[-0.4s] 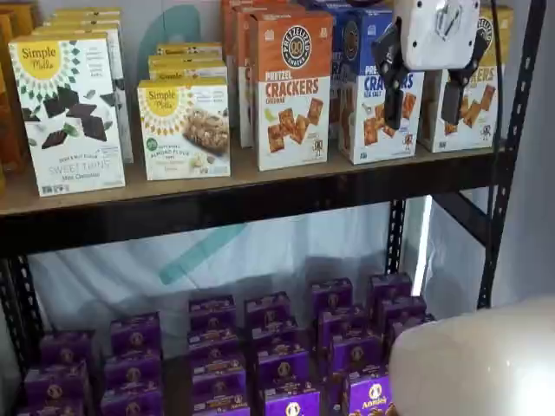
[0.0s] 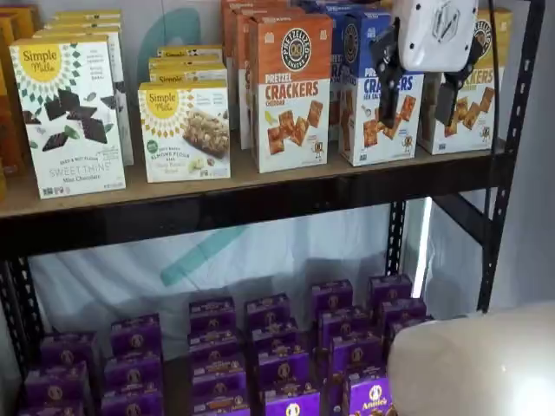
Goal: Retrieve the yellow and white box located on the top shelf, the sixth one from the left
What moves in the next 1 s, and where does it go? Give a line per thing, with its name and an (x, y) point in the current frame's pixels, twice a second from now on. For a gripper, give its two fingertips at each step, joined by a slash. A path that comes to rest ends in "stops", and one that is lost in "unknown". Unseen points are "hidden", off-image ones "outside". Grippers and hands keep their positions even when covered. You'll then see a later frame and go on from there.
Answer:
black two-finger gripper: (388, 127)/(446, 125) (413, 124)/(467, 114) (441, 113)/(495, 107)

